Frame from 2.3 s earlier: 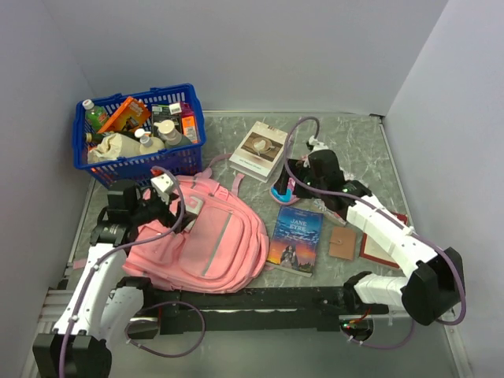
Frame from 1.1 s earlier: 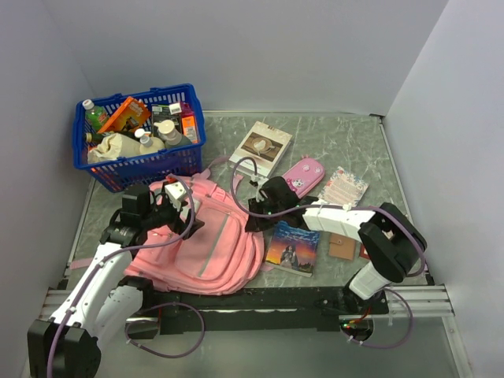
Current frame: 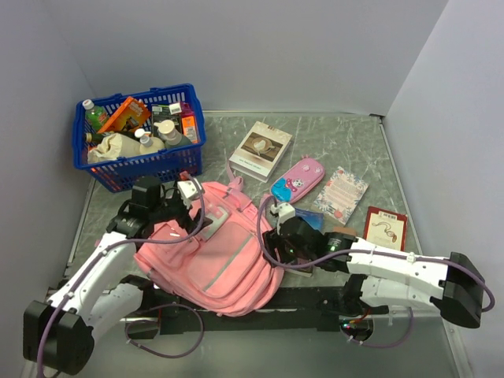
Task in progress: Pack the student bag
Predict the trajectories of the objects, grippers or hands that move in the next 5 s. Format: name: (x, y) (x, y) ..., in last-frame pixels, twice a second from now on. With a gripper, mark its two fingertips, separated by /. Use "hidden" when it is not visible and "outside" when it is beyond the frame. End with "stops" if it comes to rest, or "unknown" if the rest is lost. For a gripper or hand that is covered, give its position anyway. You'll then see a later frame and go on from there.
pink backpack: (211, 248) (211, 249) (211, 249) (211, 249) (213, 249) (215, 242) (219, 234) (218, 234) (219, 236) (226, 237) (226, 238)
robot's left gripper: (200, 199)/(212, 221) (208, 214)/(216, 236) (219, 222)/(225, 244) (227, 225)/(231, 248) (232, 224)/(232, 224) (230, 213)/(230, 213) (232, 215)/(232, 215) (233, 216)/(233, 216) (236, 218)/(236, 218) (242, 219)/(242, 219) (241, 219)/(241, 219)
robot's right gripper: (264, 255)/(280, 246) (250, 216)/(261, 211) (249, 216)/(259, 212) (255, 220)/(263, 217) (258, 218)/(264, 215) (263, 212)/(269, 209) (253, 224)/(260, 218) (242, 228)/(248, 223) (246, 226)/(248, 224) (254, 226)/(256, 225) (268, 230)/(270, 228)

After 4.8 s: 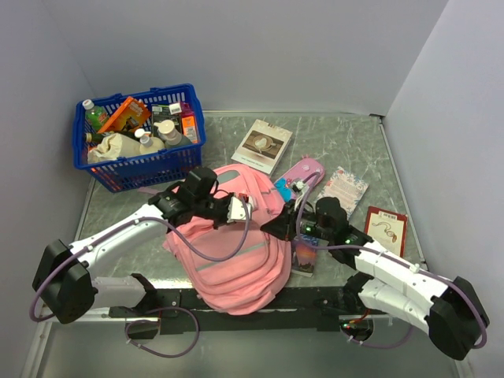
pink backpack: (230, 239) (223, 237) (221, 235) (220, 236) (217, 238) (217, 238) (218, 236) (224, 226) (226, 220) (228, 219) (230, 218)
blue Jane Eyre book: (295, 240) (295, 240) (295, 240) (295, 240) (295, 240) (295, 240) (298, 238) (302, 236) (304, 233) (307, 230) (310, 228)
white book with coffee cup photo: (262, 148) (262, 148) (262, 148) (262, 148) (262, 148) (262, 148) (262, 148) (265, 144) (266, 142) stops
floral cover book: (341, 195) (341, 195) (341, 195) (341, 195) (341, 195) (341, 195) (341, 195) (341, 195) (343, 193) (346, 191) (349, 188)
robot's left gripper: (246, 220)/(246, 220) (239, 220)/(239, 220) (239, 214)/(239, 214) (236, 216)/(236, 216) (234, 219)/(234, 219) (233, 219)/(233, 219) (238, 204)/(238, 204) (246, 193)/(246, 193) (247, 184)/(247, 184) (247, 180)/(247, 180) (245, 168)/(249, 169)
robot's right gripper: (262, 227)/(263, 226) (269, 232)/(270, 232) (275, 235)/(276, 235) (263, 243)/(280, 225) (258, 245)/(270, 229) (262, 239)/(262, 239) (268, 243)/(268, 243) (255, 250)/(255, 250) (228, 253)/(228, 253) (209, 251)/(210, 250) (220, 247)/(236, 228)

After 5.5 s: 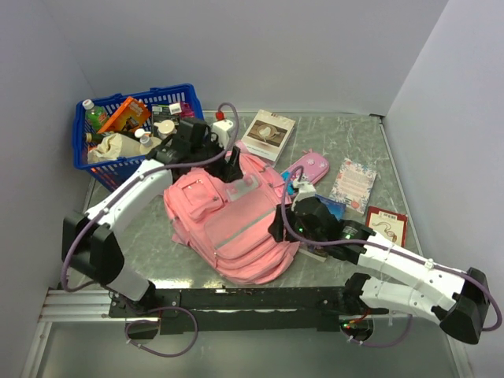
brown leather wallet: hidden (346, 245) (346, 245) (346, 245) (346, 245) (346, 243) (346, 241) (346, 241) (346, 240) (348, 234) (350, 228)
robot's left gripper: (229, 167)/(243, 178) (245, 215)/(255, 233) (246, 216)/(255, 234) (244, 216)/(244, 216) (238, 206)/(238, 206) (240, 205)/(240, 205) (241, 204)/(241, 204) (241, 205)/(241, 205) (241, 204)/(241, 204) (240, 204)/(243, 209) (244, 222)/(250, 243)
robot's right gripper: (269, 229)/(285, 226) (312, 209)/(332, 218) (334, 226)/(355, 241) (335, 249)/(354, 269) (339, 248)/(352, 265) (345, 251)/(346, 253) (345, 233)/(358, 253) (343, 234)/(358, 257) (342, 231)/(355, 254) (341, 230)/(354, 249) (343, 231)/(349, 239)

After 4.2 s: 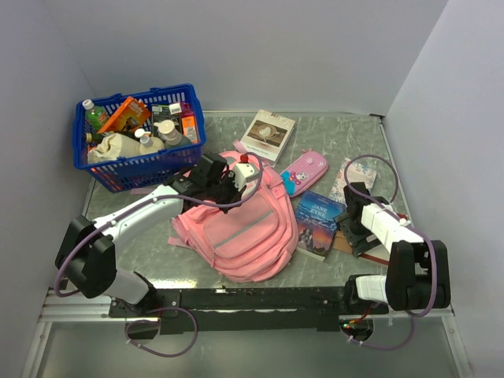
brown leather wallet: (346, 239) (349, 230) (350, 226) (350, 218) (312, 201) (271, 208) (257, 221) (251, 226) (249, 224) (248, 220) (247, 216)
robot's left gripper: (241, 205)/(241, 205) (240, 208)/(247, 225) (245, 233)/(249, 251) (245, 235)/(245, 235) (240, 208)/(240, 208) stops
robot's right gripper: (340, 232)/(354, 254) (342, 230)/(351, 242) (344, 225)/(349, 233) (345, 220)/(350, 227) (311, 207)/(318, 212) (270, 211)/(278, 211) (255, 229)/(269, 228) (250, 236)/(271, 233) (264, 234)/(282, 232) (266, 234)/(270, 234) (250, 212)/(255, 212)

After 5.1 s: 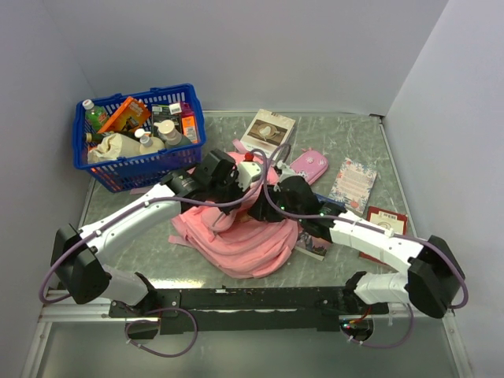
pink backpack: (237, 216) (234, 215) (232, 215) (232, 215) (232, 215) (232, 215) (235, 212) (241, 208) (244, 210) stops
blue Jane Eyre book: (314, 224) (314, 224) (314, 224) (314, 224) (314, 224) (314, 224) (317, 222) (323, 217) stops
pink and blue pencil case: (302, 173) (302, 173) (302, 173) (302, 173) (302, 173) (302, 173) (305, 170) (310, 165) stops
floral cover book: (353, 186) (353, 186) (353, 186) (353, 186) (353, 186) (353, 186) (355, 184) (361, 179) stops
robot's left gripper: (240, 205)/(240, 205) (250, 177)/(262, 195) (195, 181)/(205, 200) (196, 197)/(196, 220) (208, 215)/(201, 235) (212, 235)/(207, 245) (215, 235)/(215, 235) (228, 201)/(228, 201) (227, 205)/(227, 205) (230, 215)/(230, 215) (234, 219)/(234, 219)
robot's right gripper: (249, 211)/(258, 211) (258, 228)/(268, 223) (215, 257)/(231, 243) (231, 257)/(239, 253) (251, 244)/(258, 242) (250, 242)/(257, 242) (253, 240)/(260, 239) (255, 224)/(269, 223) (240, 228)/(259, 226) (236, 233)/(255, 230) (240, 228)/(254, 226)

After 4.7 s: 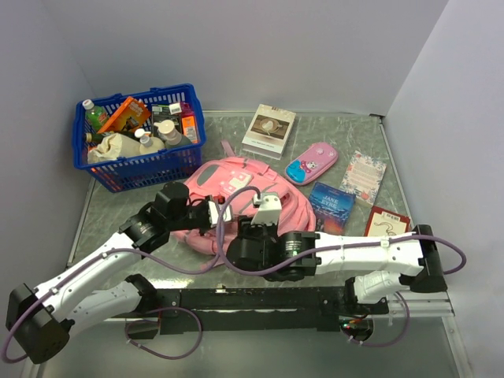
pink backpack: (245, 210) (246, 210) (247, 209) (247, 209) (247, 209) (247, 209) (240, 212) (231, 217) (231, 228) stops
robot's left gripper: (232, 216)/(232, 216) (236, 220)/(236, 220) (238, 218)/(238, 218) (240, 220)/(240, 220) (240, 221)/(240, 221) (241, 222)/(241, 222) (242, 224)/(242, 224) (233, 230)/(233, 230) (220, 245)/(219, 247) (248, 229)/(245, 245) (260, 243)/(261, 254)
robot's right gripper: (240, 232)/(257, 230) (236, 228)/(250, 226) (241, 223)/(246, 223) (251, 226)/(260, 228) (247, 226)/(259, 227) (253, 226)/(260, 228) (264, 229)/(267, 229) (270, 227)/(272, 227) (287, 216)/(287, 216) (281, 231)/(293, 229) (283, 232)/(297, 229)

